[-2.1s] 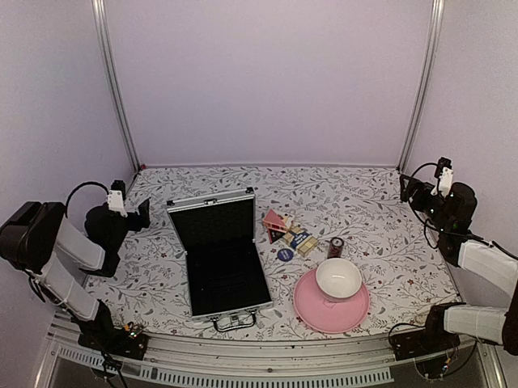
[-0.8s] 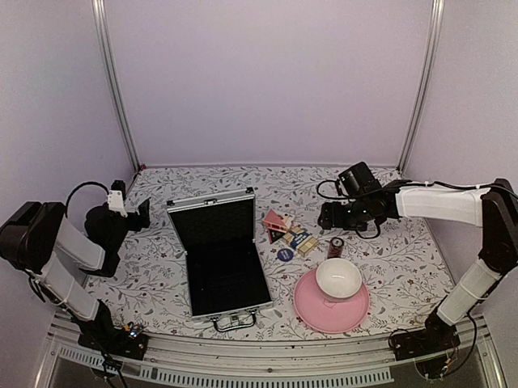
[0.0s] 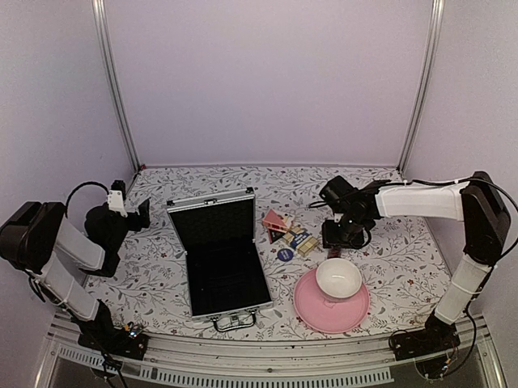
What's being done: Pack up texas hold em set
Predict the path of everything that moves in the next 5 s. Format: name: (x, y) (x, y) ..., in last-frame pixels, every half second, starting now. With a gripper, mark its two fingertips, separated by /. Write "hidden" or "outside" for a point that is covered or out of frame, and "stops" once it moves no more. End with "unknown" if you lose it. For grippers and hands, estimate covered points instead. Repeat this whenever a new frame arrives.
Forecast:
red and black poker chip stack: (335, 248) (335, 248) (331, 224) hidden hidden hidden hidden (252, 273) stops
robot's left gripper: (122, 198)/(148, 201) (122, 198)/(148, 201) (120, 199)/(147, 200) (92, 175)/(118, 164) (96, 126)/(121, 115) (82, 146)/(112, 139) (74, 142)/(105, 135) (76, 144)/(107, 138) stops
robot's right gripper: (324, 245)/(343, 246) (328, 244)/(341, 245) (334, 225)/(347, 225) (295, 231)/(308, 227) (253, 257)/(265, 251) (242, 255)/(254, 248) (242, 256)/(253, 249) (226, 233)/(251, 217) (247, 272)/(270, 257) (255, 283)/(276, 270) (256, 282)/(276, 270)

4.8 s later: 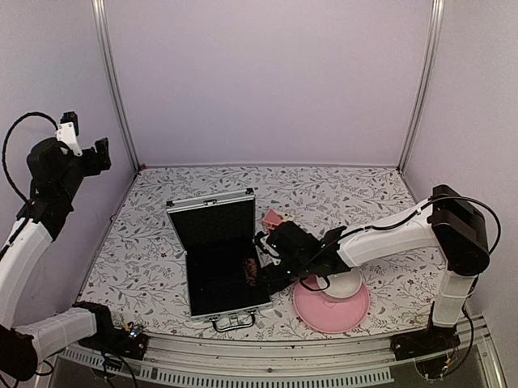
aluminium poker case: (220, 256) (220, 253) (219, 249) (219, 247) stops
red and black poker chip stack: (251, 272) (251, 267) (250, 262) (248, 258) (246, 252) (244, 247) stops
robot's left gripper: (76, 146)/(107, 141) (76, 146)/(107, 141) (76, 146)/(107, 141) (76, 146)/(107, 142) (76, 147)/(107, 142) (76, 147)/(107, 142) (77, 147)/(108, 142) (85, 151)/(115, 147) (108, 178)/(132, 168) (122, 191)/(145, 182) (126, 193)/(148, 187)
robot's right gripper: (258, 282)/(278, 270) (256, 279)/(275, 268) (257, 273)/(276, 263) (253, 268)/(273, 260) (250, 261)/(269, 254) (248, 256)/(267, 250) (245, 253)/(264, 247) (243, 251)/(262, 245) (256, 237)/(282, 225) (298, 203)/(325, 196) (318, 219)/(342, 214)

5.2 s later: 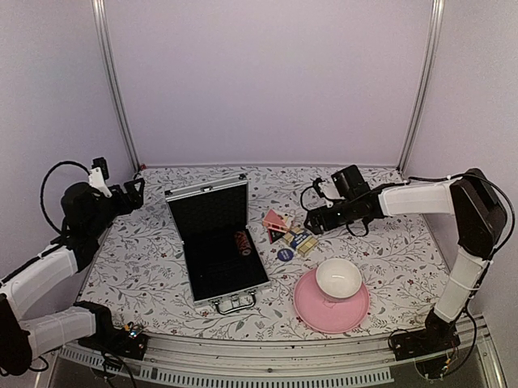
blue and yellow card box: (300, 241) (300, 241) (300, 241) (300, 241) (304, 231) (304, 217) (299, 204) (290, 199) (268, 201) (263, 197) (261, 189)
robot's left gripper: (120, 187)/(143, 181) (119, 191)/(143, 184) (118, 184)/(142, 177) (117, 179)/(142, 172) (115, 161)/(139, 152) (141, 140)/(159, 135) (191, 146)/(203, 147) (232, 172)/(241, 166) (246, 188)/(256, 178) (251, 198)/(257, 193) (254, 197)/(257, 195)
robot's right gripper: (304, 226)/(328, 217) (294, 243)/(316, 230) (294, 252)/(317, 238) (296, 250)/(314, 238) (300, 244)/(315, 234) (297, 231)/(312, 220) (299, 216)/(313, 204) (287, 220)/(299, 201) (265, 220)/(277, 197) (258, 218)/(269, 195) (255, 217)/(274, 183)

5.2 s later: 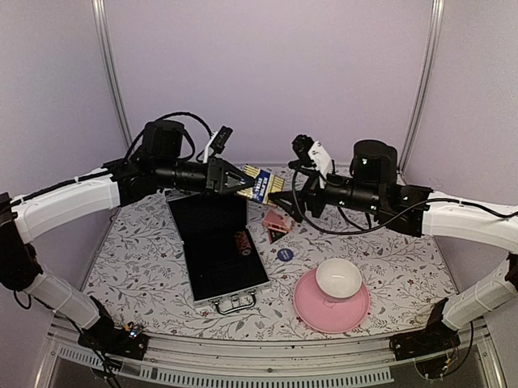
blue and yellow card box: (261, 185) (255, 168) (252, 160) (252, 166) (264, 194) (245, 216) (230, 235) (227, 242) (226, 245) (226, 248) (226, 250)
robot's left gripper: (251, 183)/(253, 182) (240, 160)/(241, 160) (241, 158)/(242, 158) (238, 159)/(240, 162) (151, 114)/(168, 111) (122, 185)/(145, 179) (117, 198)/(140, 193) stops
robot's right gripper: (271, 194)/(291, 165) (281, 169)/(282, 163) (267, 163)/(264, 160) (263, 163)/(263, 163) (274, 203)/(277, 202) (251, 238)/(255, 239) (232, 232)/(236, 234) (229, 239)/(233, 240) (228, 242)/(233, 244) (227, 244)/(233, 245) (223, 240)/(234, 243)

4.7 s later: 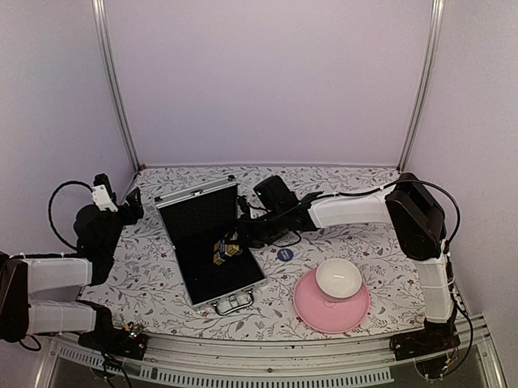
robot's right gripper: (225, 242)/(234, 245) (224, 239)/(234, 242) (228, 238)/(234, 239) (227, 237)/(231, 238) (228, 237)/(232, 238) (227, 237)/(237, 240) (228, 227)/(241, 230) (227, 230)/(234, 231) (227, 233)/(234, 234) (229, 238)/(235, 239) (227, 241)/(232, 242)

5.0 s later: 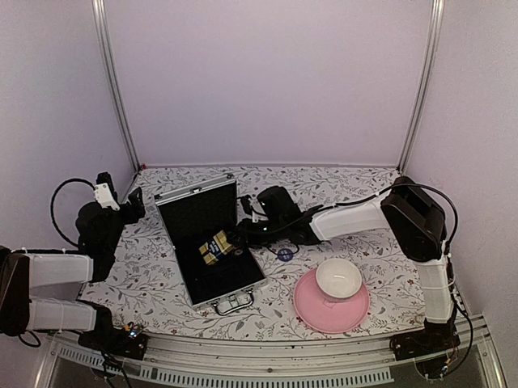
robot's left gripper: (116, 193)/(139, 189) (116, 193)/(139, 189) (116, 193)/(139, 189) (116, 193)/(140, 189) (116, 193)/(140, 189) (116, 193)/(140, 189) (116, 193)/(139, 189) (116, 193)/(140, 189) (116, 193)/(140, 189) (116, 192)/(139, 186) (117, 143)/(140, 134)
robot's right gripper: (227, 241)/(232, 242) (224, 243)/(229, 244) (223, 239)/(230, 240) (225, 246)/(234, 247) (224, 251)/(232, 250) (217, 243)/(225, 243) (219, 246)/(227, 246) (220, 251)/(228, 251) (219, 251)/(228, 251) (240, 234)/(258, 231) (281, 203)/(302, 200)

